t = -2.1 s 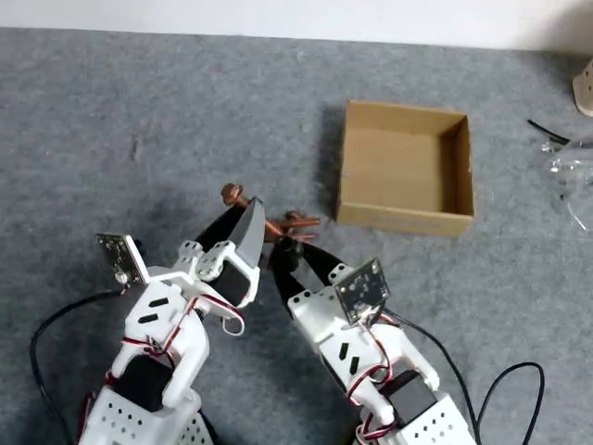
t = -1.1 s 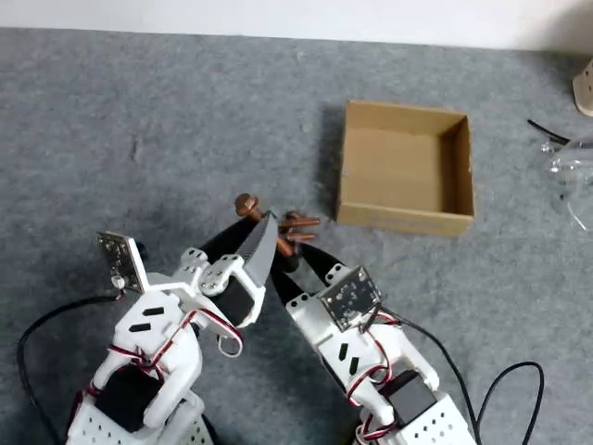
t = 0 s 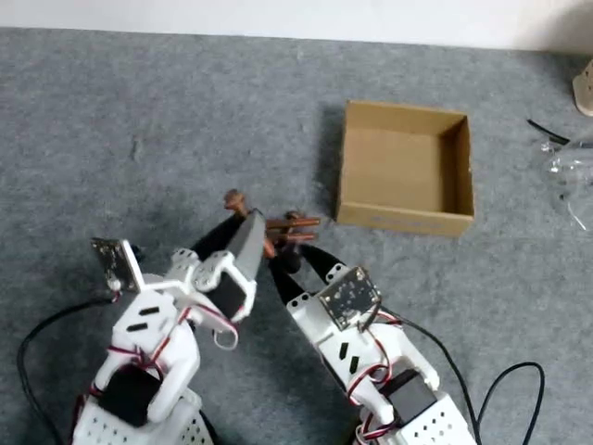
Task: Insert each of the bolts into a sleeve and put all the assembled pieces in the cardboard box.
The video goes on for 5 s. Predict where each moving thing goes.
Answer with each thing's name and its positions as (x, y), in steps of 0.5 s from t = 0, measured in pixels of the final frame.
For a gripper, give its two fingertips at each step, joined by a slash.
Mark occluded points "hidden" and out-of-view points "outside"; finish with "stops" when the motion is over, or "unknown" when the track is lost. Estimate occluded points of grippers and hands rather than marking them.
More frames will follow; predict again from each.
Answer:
copper bolt: (251, 224) (246, 219) (246, 215) (253, 217) (251, 214) (262, 223) (276, 241) (277, 247) (292, 262) (305, 254) (324, 250)
black sleeve: (289, 259) (287, 258) (287, 258) (288, 259) (288, 259) (288, 259) (288, 260) (287, 261) (291, 257) (304, 250) (322, 247)
left gripper: (241, 212)/(258, 210) (235, 209)/(251, 205) (235, 203)/(251, 199) (242, 207)/(259, 203) (239, 205)/(256, 201) (252, 218)/(270, 214) (266, 234)/(283, 230) (249, 231)/(274, 223) (185, 213)/(234, 191) (184, 213)/(208, 212) (176, 214)/(182, 216)
right gripper: (271, 259)/(298, 245) (271, 256)/(297, 244) (271, 256)/(297, 244) (271, 257)/(297, 244) (271, 257)/(297, 244) (271, 259)/(297, 245) (272, 260)/(297, 245) (272, 260)/(297, 245) (274, 254)/(300, 243) (289, 247)/(315, 236) (307, 243)/(332, 234)

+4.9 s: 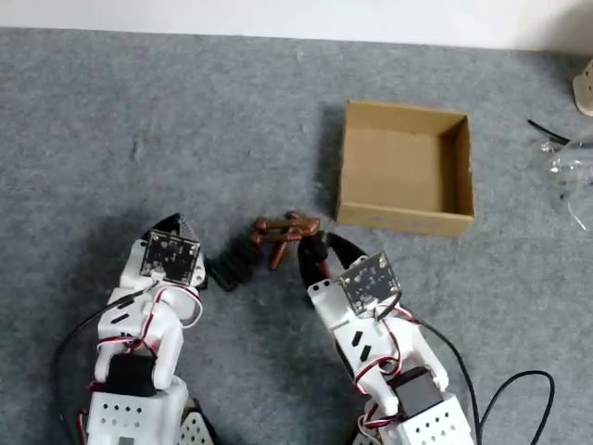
copper bolt: (318, 249) (347, 254) (367, 218) (376, 177) (377, 173) hidden hidden (362, 184) stops
black sleeve: (316, 247) (345, 249) (366, 215) (375, 173) (377, 171) hidden hidden (362, 183) stops
left gripper: (177, 214)/(183, 216) (173, 213)/(178, 214) (173, 213)/(178, 214) (173, 213)/(178, 214) (173, 211)/(178, 211) (173, 211)/(178, 211) (170, 211)/(175, 211) (153, 210)/(158, 210) (144, 209)/(149, 209) stops
right gripper: (301, 243)/(326, 233) (330, 245)/(353, 237) (354, 214)/(376, 208) (367, 177)/(387, 175) (368, 175)/(389, 177) (367, 181)/(393, 182) (356, 194)/(386, 193) (307, 238)/(331, 226) (276, 246)/(298, 230) (268, 244)/(289, 226) (268, 241)/(288, 223)

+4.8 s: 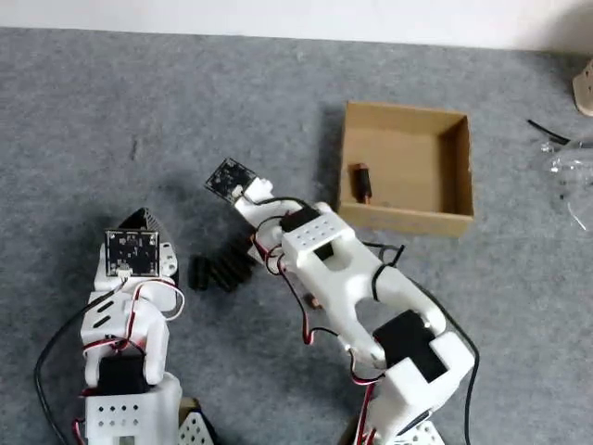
copper bolt: hidden hidden hidden hidden hidden (291, 240) hidden hidden (293, 240) (298, 239) (303, 238)
copper bolt: hidden (286, 241) (286, 241) hidden (261, 261) (253, 273) (253, 273) (252, 279) (252, 285) stops
right gripper: (263, 243)/(284, 223) (275, 239)/(296, 222) (280, 244)/(295, 231) (285, 253)/(298, 243) (289, 259)/(303, 248) (290, 263)/(307, 250) (283, 246)/(306, 233) (283, 245)/(304, 234) (283, 245)/(303, 235) (289, 240)/(306, 232) (295, 235)/(309, 229)

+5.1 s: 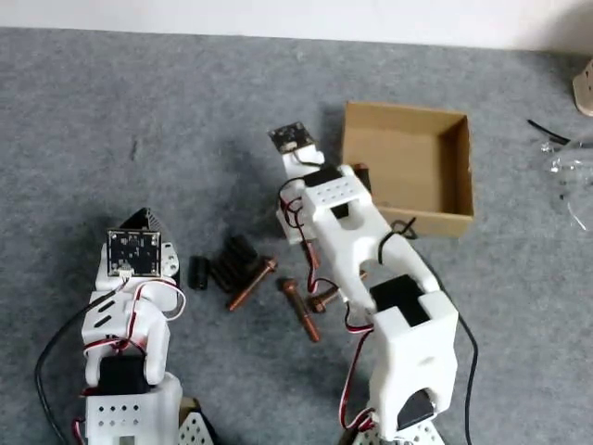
copper bolt: (304, 237) (295, 299) hidden (241, 332) stops
black sleeve: (242, 250) (242, 250) hidden hidden hidden (249, 252) (259, 251) (258, 250) (266, 246) (284, 221) (301, 193)
right gripper: (296, 234)/(309, 228) (282, 278)/(294, 272) (243, 306)/(253, 296) (251, 295)/(274, 275) (233, 254)/(256, 236) (238, 257)/(262, 240) (247, 257)/(270, 241) (249, 256)/(268, 243) (256, 251)/(275, 239) (274, 224)/(293, 215) (292, 195)/(310, 187)

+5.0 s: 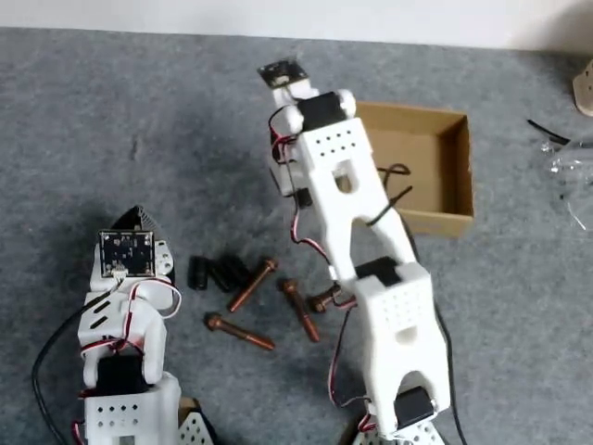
black sleeve: (301, 193) (318, 221) hidden hidden (362, 279) (363, 276) (368, 270) stops
left gripper: (136, 206)/(142, 206) (136, 206)/(142, 206) (136, 206)/(142, 206) (149, 206)/(160, 205) (164, 216)/(180, 216) (195, 267)/(209, 269) (220, 302)/(239, 302) (215, 307)/(237, 304) (214, 312)/(237, 308) (222, 324)/(245, 321) (226, 330)/(250, 327)
right gripper: (292, 195)/(310, 187) (309, 222)/(328, 214) (363, 277)/(383, 273) (358, 279)/(378, 273) (353, 280)/(373, 273) (354, 277)/(375, 270) (358, 271)/(379, 265) stops

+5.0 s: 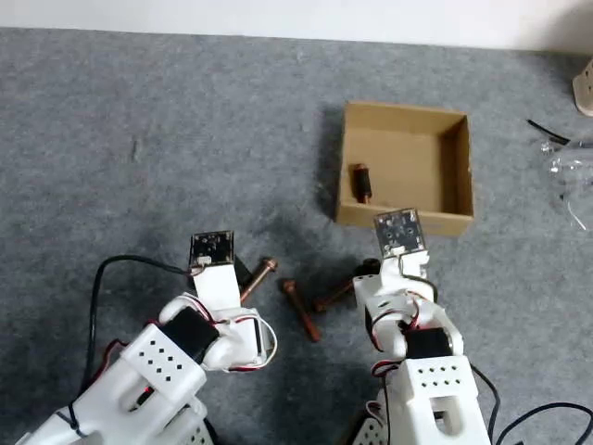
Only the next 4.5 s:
copper bolt: hidden (240, 332) hidden (244, 328) (243, 327) hidden hidden hidden (125, 246) (142, 181)
left gripper: (226, 330)/(250, 327) (222, 334)/(249, 330) (221, 333)/(277, 337) (220, 326)/(280, 322) (215, 326)/(267, 320) (213, 324)/(230, 317) (211, 322)/(227, 314) (165, 282)/(180, 275) (119, 243)/(132, 236) (137, 186)/(154, 181)

